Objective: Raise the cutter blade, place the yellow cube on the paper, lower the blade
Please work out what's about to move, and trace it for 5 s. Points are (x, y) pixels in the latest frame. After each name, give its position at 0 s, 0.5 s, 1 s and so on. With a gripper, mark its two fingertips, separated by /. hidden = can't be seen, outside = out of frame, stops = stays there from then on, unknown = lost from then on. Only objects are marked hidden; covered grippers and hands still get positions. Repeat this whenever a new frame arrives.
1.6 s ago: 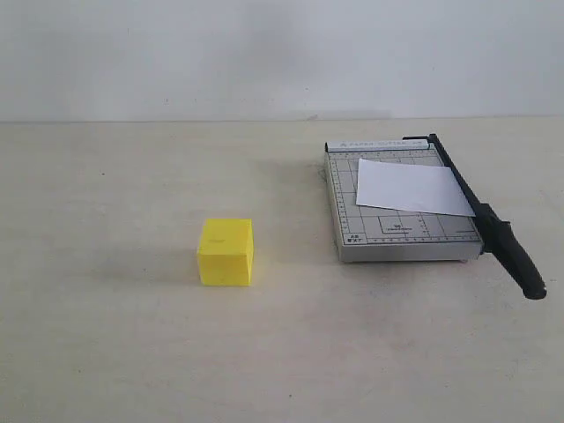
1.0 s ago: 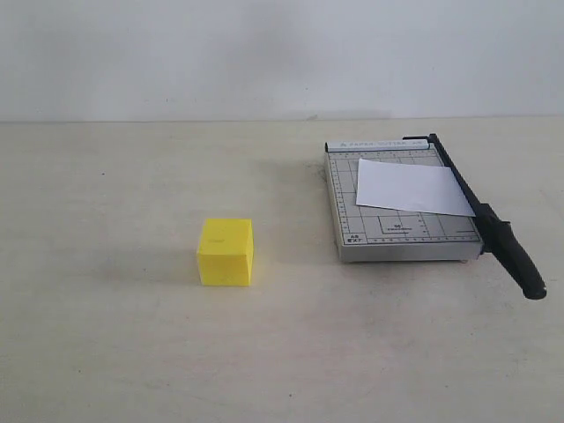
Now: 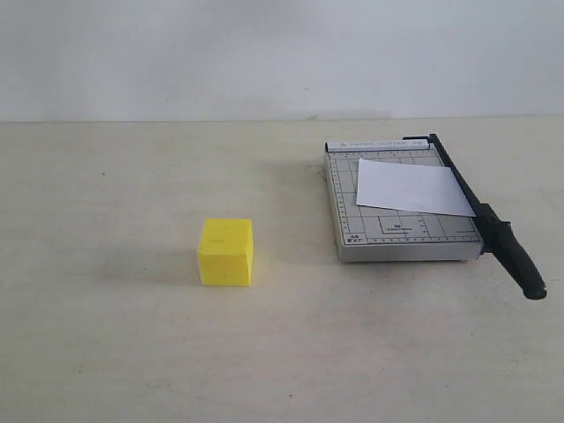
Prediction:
black cutter blade arm with handle: (493, 226) (493, 226) (493, 226) (493, 226) (494, 218) (500, 185) (500, 175) stops
robot's right gripper: outside outside (525, 227)/outside (510, 256)/outside (521, 257)/(541, 257) (540, 174)/(562, 174) (527, 162)/outside outside outside outside outside

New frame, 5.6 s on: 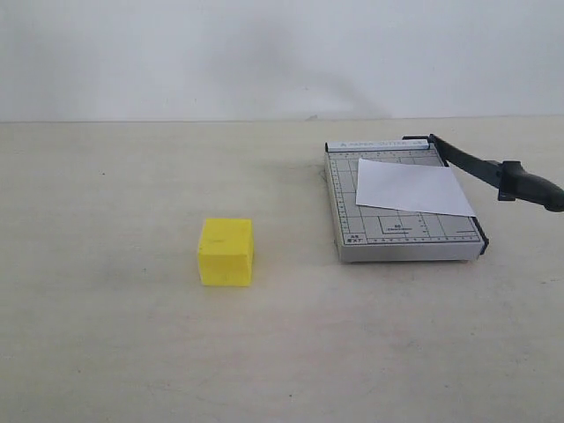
robot's left gripper: outside outside outside outside outside (210, 135)/(240, 151) (364, 105)/(367, 107) (386, 150)/(389, 152) (392, 162)/(395, 163) (391, 174)/(393, 176) (382, 189)/(384, 191)

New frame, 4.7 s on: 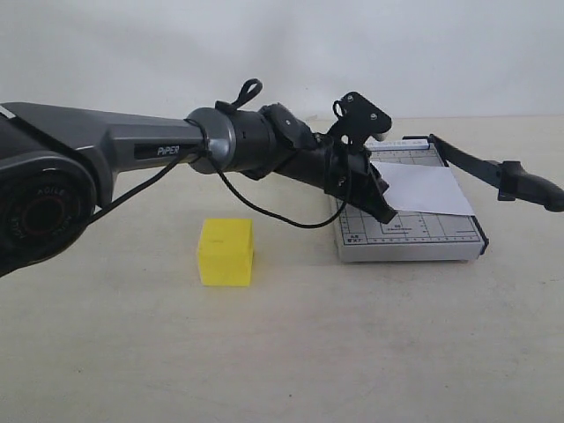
white paper sheet: (412, 188) (414, 188) (438, 190) (443, 190) stops
robot's left gripper: (384, 188)/(386, 190) (383, 186)/(385, 188) (409, 189)/(412, 191) (423, 188)/(426, 190) (370, 123)/(406, 143) (187, 106)/(233, 124) (165, 179)/(228, 166) (158, 180)/(240, 162) (164, 212)/(243, 201) (193, 217)/(269, 216) (186, 228)/(262, 231)

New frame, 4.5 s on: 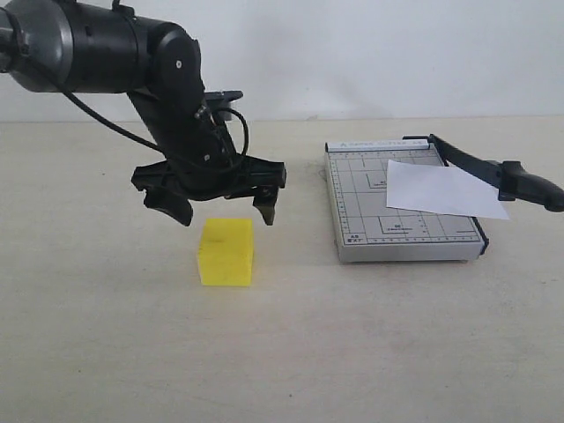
yellow cube: (226, 252) (226, 252) (226, 252) (234, 237) (256, 201) (278, 165) (312, 139) (365, 129) (397, 134) (396, 164) (394, 175)
robot's left gripper: (193, 217)/(269, 216) (186, 228)/(262, 231) (185, 238)/(261, 242) (187, 237)/(262, 241) (187, 250)/(258, 254) (205, 233)/(253, 236) (323, 111)/(373, 116) (366, 119)/(414, 122) (382, 142)/(428, 145) (381, 159)/(427, 164) (375, 172)/(420, 181)

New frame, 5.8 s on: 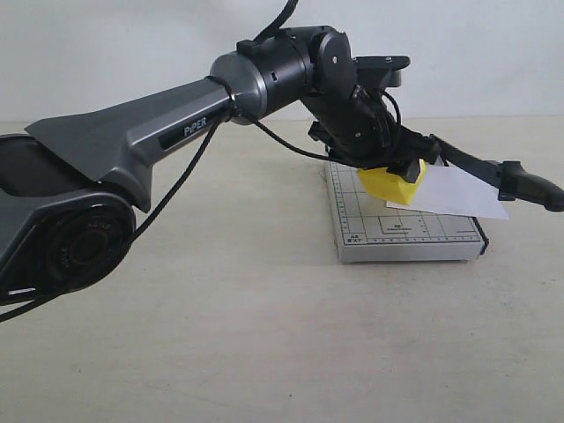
yellow cube: (391, 173) (396, 172) (400, 171) (402, 174) (401, 179) (401, 184) stops
robot's left gripper: (372, 169)/(417, 178) (382, 168)/(428, 176) (382, 168)/(428, 176) (380, 166)/(431, 175) (378, 149)/(434, 160) (344, 73)/(347, 74) outside outside outside outside outside

